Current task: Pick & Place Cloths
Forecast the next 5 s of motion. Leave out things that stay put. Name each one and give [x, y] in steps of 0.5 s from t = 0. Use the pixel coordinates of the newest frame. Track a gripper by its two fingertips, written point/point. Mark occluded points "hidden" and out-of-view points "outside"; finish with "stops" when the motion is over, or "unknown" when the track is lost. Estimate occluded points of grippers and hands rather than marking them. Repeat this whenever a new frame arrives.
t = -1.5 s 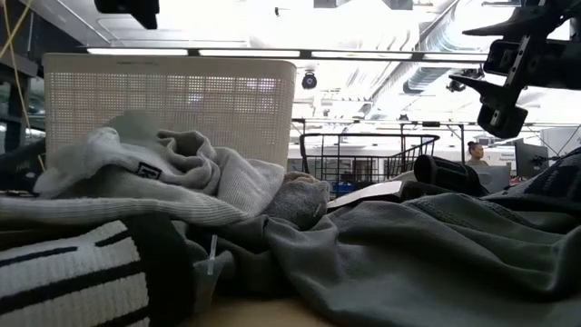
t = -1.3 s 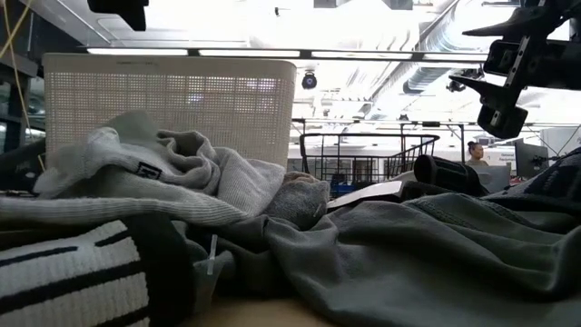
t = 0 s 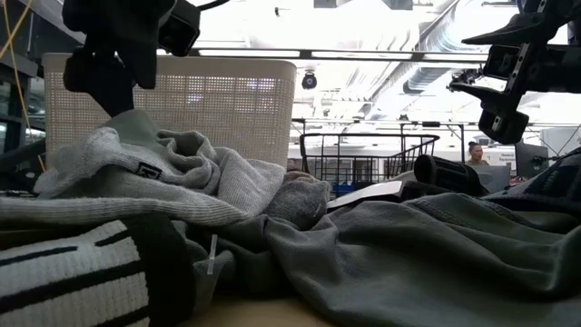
green sock: [123, 150] [127, 148] [128, 143] [125, 134] [204, 50] [314, 27] [312, 24] [311, 21] [312, 15] [314, 14] [338, 16]
robot's left gripper: [130, 104]/[149, 64] [145, 121]/[164, 90] [164, 115]/[173, 101] [155, 86]/[155, 85] outside outside outside outside outside outside outside
robot's right gripper: [462, 47]/[451, 86] [462, 48]/[451, 86] [462, 48]/[451, 86] [465, 42]/[453, 81] [474, 14]/[456, 55] outside/[446, 26] [451, 1]/[437, 35] [445, 5]/[433, 38] [439, 9]/[429, 40] [438, 11]/[428, 42] outside/[429, 4]

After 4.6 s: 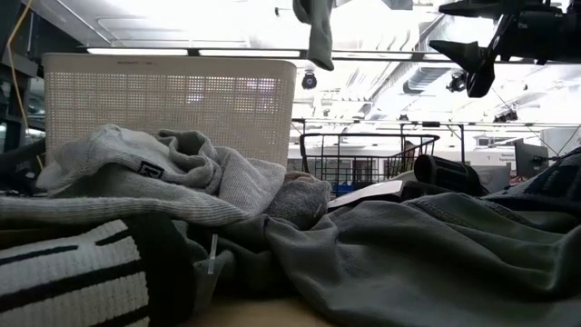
green sock: [315, 14] [343, 16] [355, 18] [356, 19] [358, 20] [361, 21] [373, 28] [419, 66] [448, 101] [455, 126] [456, 151]
robot's left gripper: outside outside outside outside outside outside outside outside outside outside [287, 0]/outside
robot's right gripper: [438, 11]/[428, 42] outside outside outside outside outside outside [413, 30]/[413, 30] [439, 65]/[439, 65] [439, 88]/[439, 88] [436, 128]/[436, 128]

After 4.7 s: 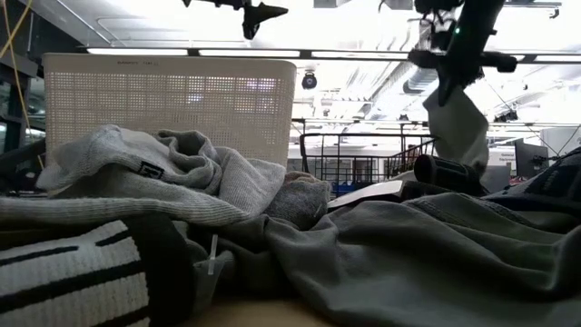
green sock: [458, 136] [456, 157] [459, 163] [458, 173] [461, 180] stops
robot's left gripper: [287, 1]/outside [287, 1]/outside [286, 4]/outside [286, 4]/outside [286, 4]/outside [286, 4]/outside [285, 5]/outside [283, 8]/outside [255, 14]/outside [209, 21]/outside [175, 10]/outside
robot's right gripper: [442, 105]/[442, 105] [440, 144]/[440, 144] [443, 152]/[443, 152] [450, 174]/[450, 174] [455, 187]/[455, 187] [443, 169]/[447, 168] [439, 117]/[455, 129] [466, 86]/[481, 105] [495, 74]/[500, 96] [489, 70]/[487, 91] [486, 72]/[485, 92]

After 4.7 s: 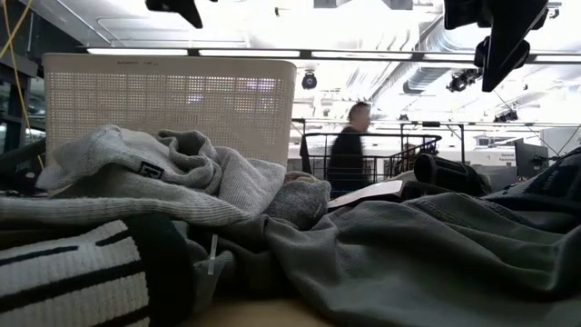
white sock: [159, 158] [159, 158] [159, 158] [159, 159] [161, 164] [172, 135] [271, 58] [334, 25] [341, 27] [349, 24] [349, 22]
robot's left gripper: [200, 14]/outside [166, 20]/[193, 1] [139, 69]/[165, 63] [120, 112]/[149, 115] [126, 182]/[151, 181] [137, 145]/[139, 144] outside outside outside outside outside
robot's right gripper: [491, 69]/[487, 90] [483, 72]/[483, 91] [478, 69]/[479, 90] [475, 68]/[477, 89] [471, 65]/[473, 87] [469, 64]/[470, 86] [442, 40]/[440, 68] outside outside outside outside/[330, 8]

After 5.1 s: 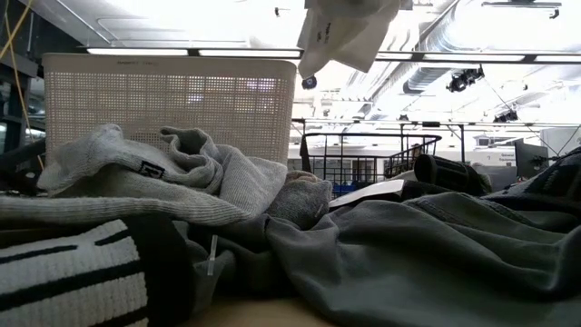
white sock: [349, 22] [350, 23] [360, 43] [374, 101] [372, 150] [364, 171] [362, 175] stops
robot's right gripper: outside/[331, 6] outside [340, 25]/[341, 27] [365, 94]/[365, 94] [354, 147]/[354, 147] [354, 173]/[354, 173] [352, 170]/[354, 171] [353, 109]/[356, 116] [372, 32]/[370, 49] [387, 1]/[383, 30] [389, 16]/[390, 47]

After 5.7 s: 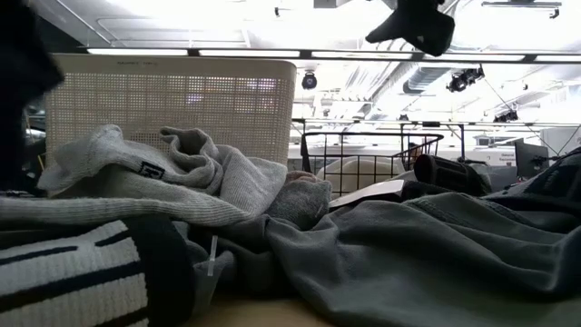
black sock: [14, 82] hidden hidden hidden [285, 3] [288, 3] [311, 1] [332, 1] [350, 2] [369, 9] [386, 35]
robot's right gripper: outside/[370, 38] outside outside outside outside outside outside outside outside outside [358, 40]/[360, 42]

